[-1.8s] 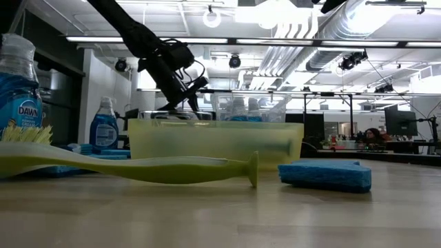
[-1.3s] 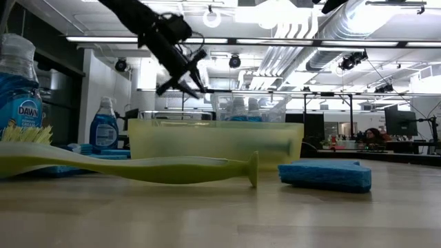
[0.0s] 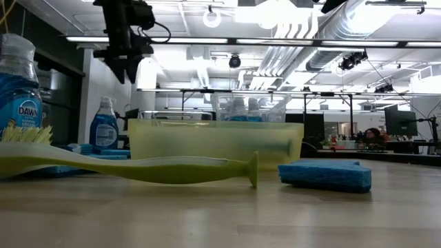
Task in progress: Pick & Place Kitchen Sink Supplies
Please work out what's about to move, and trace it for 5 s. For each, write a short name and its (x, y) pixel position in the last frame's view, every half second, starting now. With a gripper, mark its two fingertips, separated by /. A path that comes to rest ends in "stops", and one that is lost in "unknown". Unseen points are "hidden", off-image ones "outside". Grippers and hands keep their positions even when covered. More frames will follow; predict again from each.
robot's left gripper: (123, 81)/(132, 81) (108, 92)/(120, 92) (107, 96)/(118, 98) (102, 102)/(113, 105) (97, 111)/(107, 114) (100, 113)/(106, 113) (101, 113)/(108, 113) (104, 113)/(115, 115) (114, 115)/(122, 115) (111, 115)/(115, 116) (111, 115)/(115, 116)
robot's right gripper: (315, 3)/(323, 12) (316, 2)/(324, 12) (315, 1)/(323, 11) outside/(321, 10) outside/(321, 9) outside/(322, 9) outside/(322, 9) outside/(324, 9) outside/(325, 8) outside/(324, 8) outside/(320, 5)

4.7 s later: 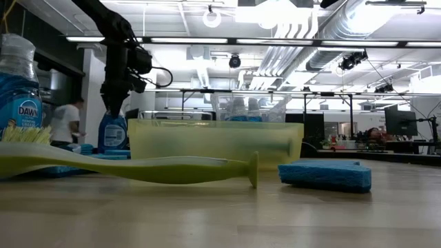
small blue dish soap bottle: (112, 129) (111, 128) (109, 127) (112, 118) (126, 101) (164, 68) (214, 25) (225, 51) (236, 76) (233, 86) (235, 97)
robot's left gripper: (112, 115)/(115, 116) (110, 115)/(114, 116) (105, 114)/(108, 115) (110, 105)/(113, 106) (120, 88)/(124, 87) (154, 57)/(156, 54) (202, 17)/(204, 10) (238, 39)/(242, 34) (233, 62)/(238, 59) (224, 72)/(227, 70) (226, 73)/(229, 70)
robot's right gripper: outside/(322, 7) outside/(320, 5) outside/(321, 5) outside/(321, 5) outside/(320, 1) outside/(304, 2) outside/(268, 0) outside/(285, 2) outside outside outside

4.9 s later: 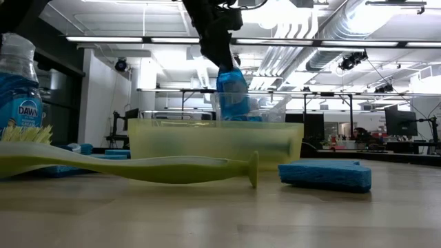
small blue dish soap bottle: (232, 90) (247, 125) stops
blue sponge: (325, 176) (325, 176) (325, 176) (325, 176) (325, 176) (325, 176) (325, 176) (325, 176) (318, 175) (322, 165) (321, 138)
robot's left gripper: (225, 72)/(229, 69) (225, 74)/(228, 72) (205, 64)/(208, 60) (179, 51)/(183, 45) (150, 48)/(156, 39) (137, 45)/(143, 35) (140, 35)/(146, 24) stops
robot's right gripper: outside outside outside outside/(328, 1) (341, 9)/(340, 32) (378, 49)/(374, 77) (365, 117)/(374, 141) (345, 155)/(363, 179) (303, 164)/(324, 185) (317, 179)/(320, 182) (316, 146)/(316, 146)

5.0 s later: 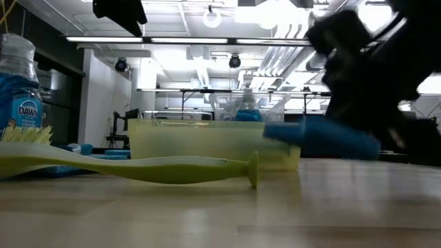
blue sponge: (321, 138) (299, 61) (284, 7) (280, 4) (275, 7) (271, 8) (271, 8) (260, 17) (207, 41) (183, 74) (188, 100)
robot's left gripper: (141, 35)/(146, 23) (172, 12)/outside outside outside outside outside outside outside (204, 22)/(204, 22) (184, 59)/(184, 59) (188, 88)/(188, 88)
robot's right gripper: (316, 146)/(316, 146) (295, 45)/(295, 45) (292, 3)/(292, 3) outside outside outside outside outside outside/(299, 1) outside/(303, 9) outside/(303, 10)

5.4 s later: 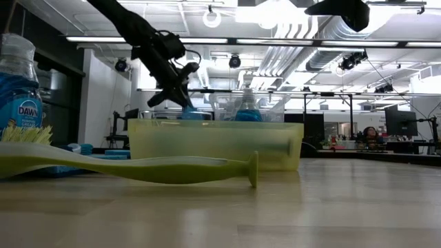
robot's left gripper: (190, 107)/(190, 107) (193, 120)/(193, 120) (189, 123)/(193, 120) (188, 123)/(196, 118) (177, 105)/(184, 101) (134, 99)/(143, 97) (118, 102)/(126, 103) (70, 129)/(92, 134) (61, 146)/(86, 151) (62, 157)/(76, 159) (67, 158)/(71, 158)
robot's right gripper: outside/(304, 12) outside/(305, 14) outside/(305, 14) outside/(305, 16) outside/(306, 17) outside/(306, 18) outside/(307, 19) stops

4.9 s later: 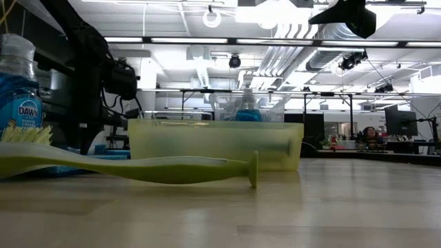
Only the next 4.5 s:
blue dish brush: (84, 152) (87, 140) (90, 128) (110, 93) (134, 43) (140, 2) hidden hidden hidden (170, 1)
robot's left gripper: (67, 158)/(71, 158) (70, 153)/(74, 153) (84, 134)/(87, 134) (117, 97)/(119, 96) (142, 44)/(144, 42) outside outside outside outside outside
robot's right gripper: (304, 0)/(308, 22) outside/(309, 22) (306, 3)/(310, 25) (306, 4)/(311, 25) (306, 4)/(311, 26) (305, 5)/(310, 26) (307, 9)/(312, 29) (307, 10)/(312, 30) (308, 12)/(313, 32) (309, 15)/(315, 34)

